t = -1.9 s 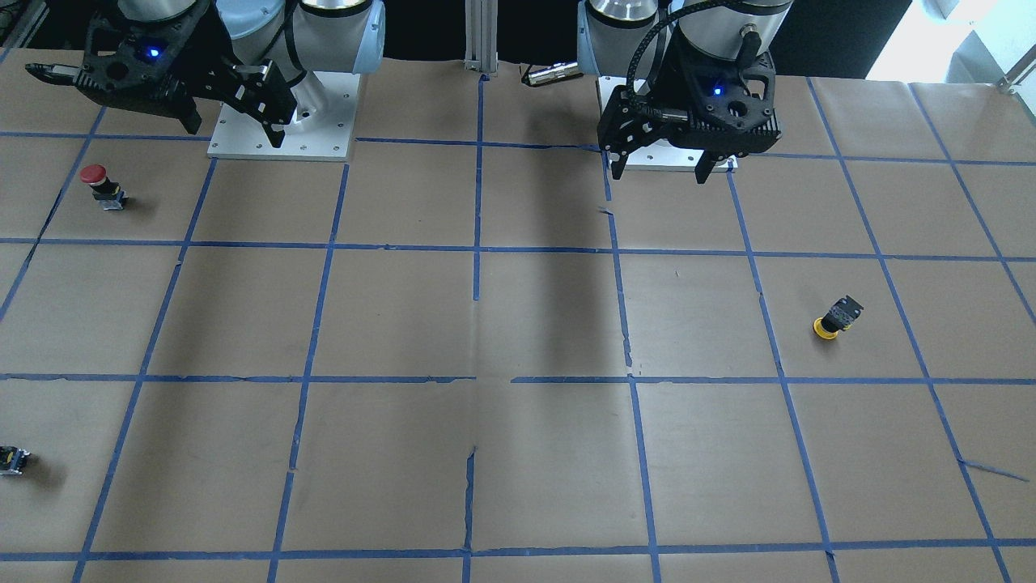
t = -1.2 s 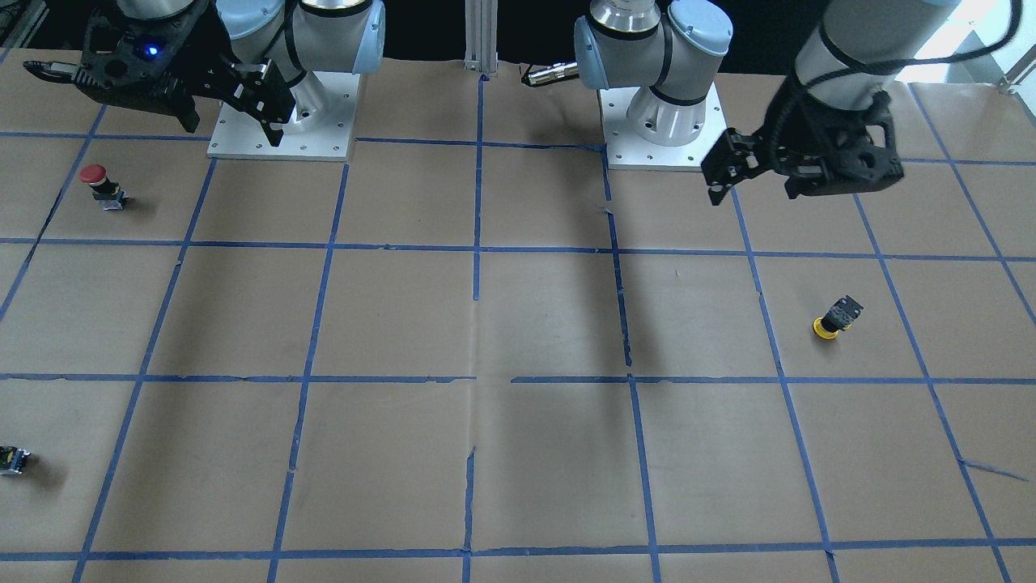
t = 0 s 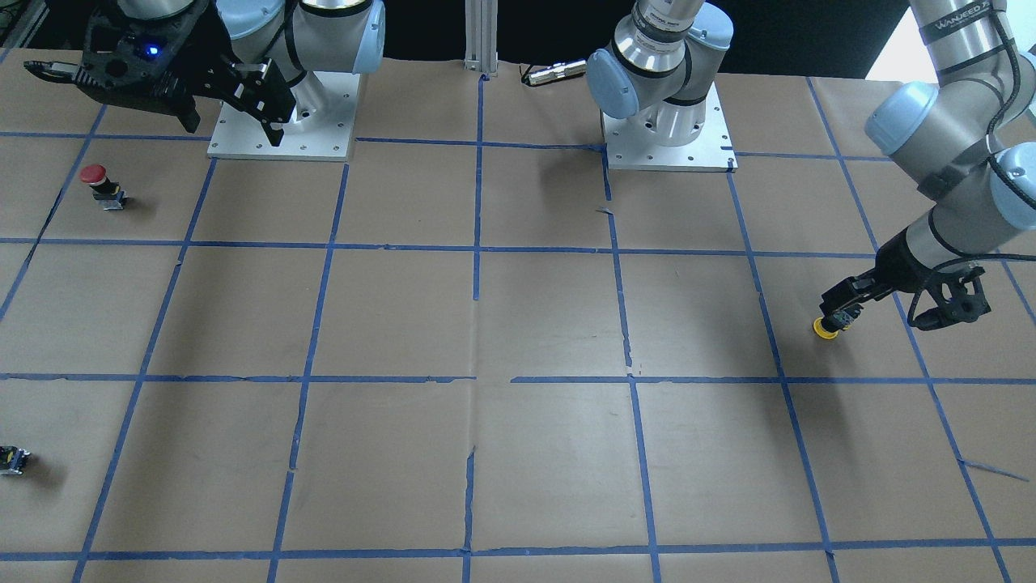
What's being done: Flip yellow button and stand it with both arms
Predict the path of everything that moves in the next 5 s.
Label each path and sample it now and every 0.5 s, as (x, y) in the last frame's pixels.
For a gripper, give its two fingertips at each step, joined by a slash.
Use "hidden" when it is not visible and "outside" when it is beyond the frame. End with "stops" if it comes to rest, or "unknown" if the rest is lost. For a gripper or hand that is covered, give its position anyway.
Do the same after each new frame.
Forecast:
yellow push button with black body: (837, 317) (837, 317) (837, 317) (837, 317) (837, 317) (837, 316) (788, 319) (720, 324) (581, 298) (457, 236) (400, 193)
robot's left gripper: (868, 296)/(823, 311) (861, 305)/(822, 318) (859, 305)/(823, 319) (865, 304)/(829, 317) (873, 299)/(833, 314) (860, 303)/(834, 313) (848, 309)/(833, 314) (764, 313)/(754, 318) (604, 297)/(600, 301) (470, 227)/(468, 228) (417, 182)/(416, 184)

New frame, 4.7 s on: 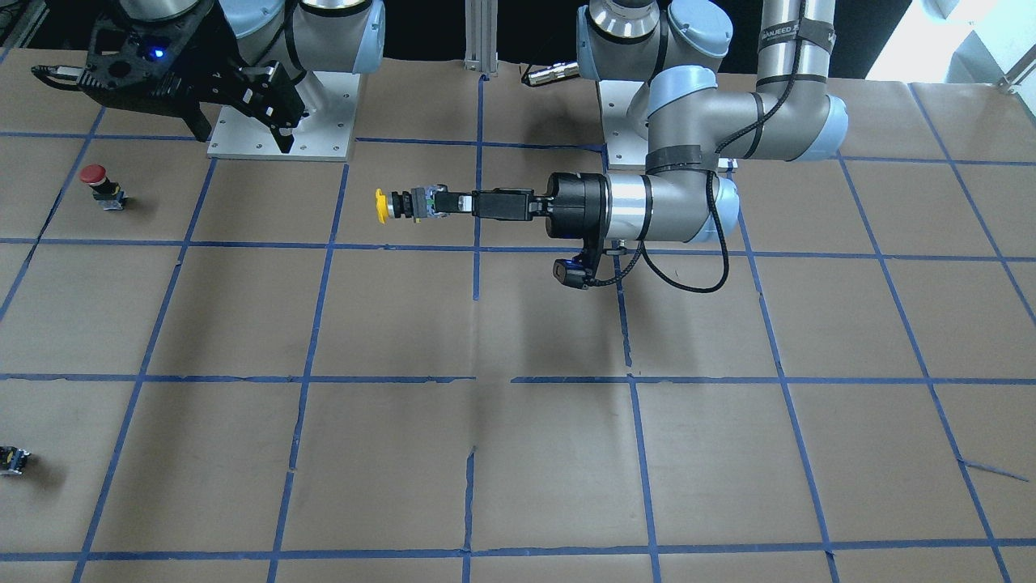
yellow push button with black body: (410, 204) (392, 185) (385, 178) (385, 178) (385, 178) (383, 175) (381, 170) (379, 170) (379, 168) (376, 170) (338, 177)
robot's left gripper: (438, 203)/(437, 204) (412, 177)/(411, 180) (411, 176)/(410, 178) (410, 175)/(409, 178) (409, 175)/(408, 177) (407, 172)/(406, 175) (405, 170)/(404, 172) (405, 169)/(404, 171) (405, 167)/(404, 169) (411, 161)/(408, 167) (422, 167)/(399, 170)
robot's right gripper: (285, 146)/(210, 136) (287, 147)/(214, 137) (309, 140)/(252, 133) (314, 160)/(284, 147) (343, 175)/(323, 151) (349, 178)/(331, 150) (358, 176)/(346, 156) (359, 174)/(350, 159) (359, 173)/(352, 161) (355, 174)/(349, 162) (324, 181)/(316, 169)

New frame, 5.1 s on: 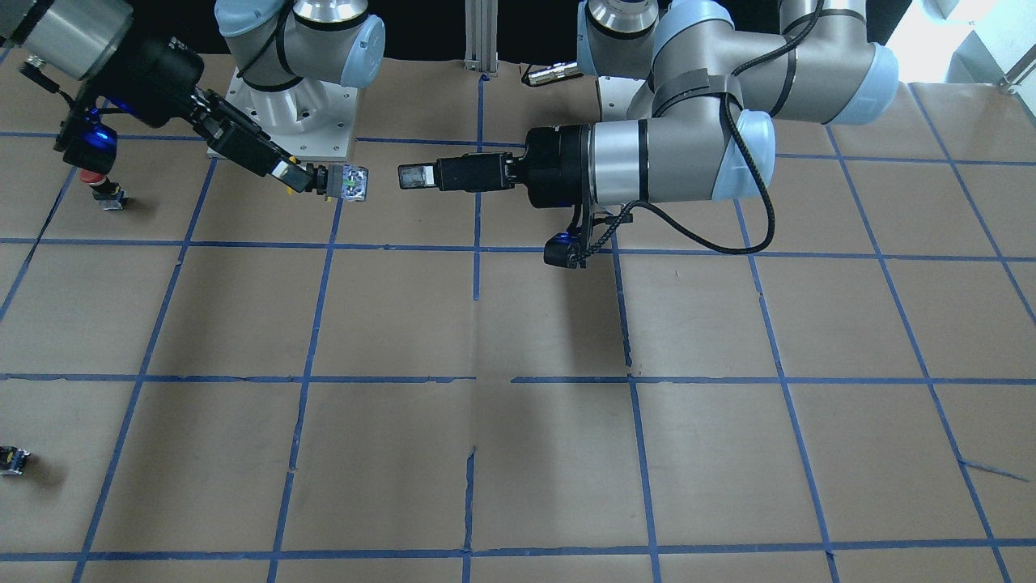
yellow push button with black body: (327, 180) (253, 194) (181, 215) (113, 248) (78, 264) (60, 272) (57, 288) (60, 295) stops
robot's left gripper: (432, 176)/(400, 178) (524, 206)/(470, 212) (657, 191)/(586, 196) (701, 191)/(622, 184) (705, 198)/(625, 187) (707, 199)/(627, 189) (710, 197)/(630, 187) stops
robot's right gripper: (305, 182)/(297, 171) (245, 184)/(223, 182) (173, 216)/(143, 224) (110, 246)/(78, 260) (77, 249)/(48, 264) (64, 260)/(37, 276) (60, 276)/(35, 292) (55, 278)/(28, 294) (67, 288)/(41, 304) (67, 285)/(29, 309) (64, 268)/outside

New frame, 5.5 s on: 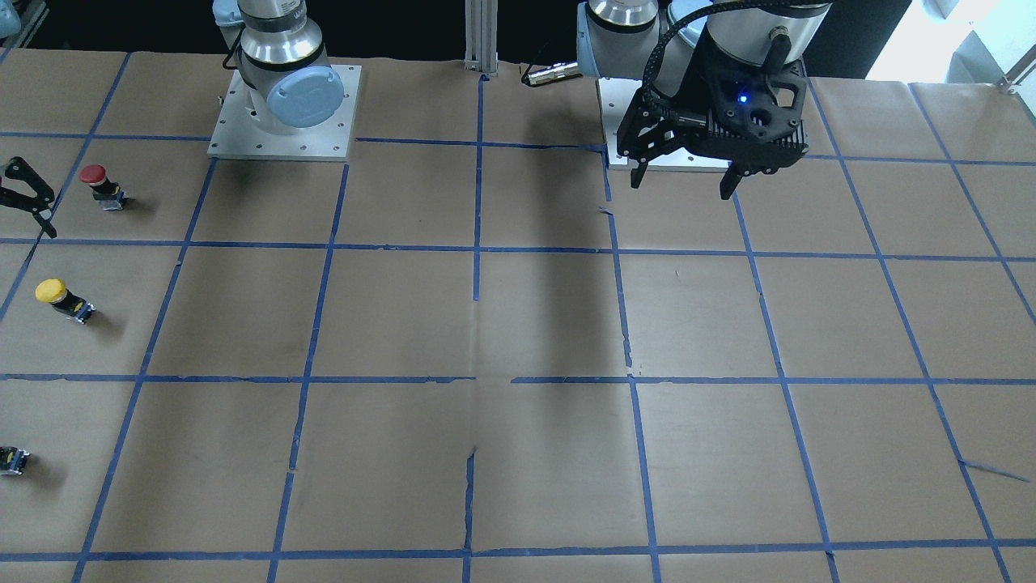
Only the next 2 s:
robot's right gripper: (55, 238)/outside (66, 203)/outside (158, 184)/(90, 179) (283, 162)/(215, 146) (287, 162)/(213, 150)

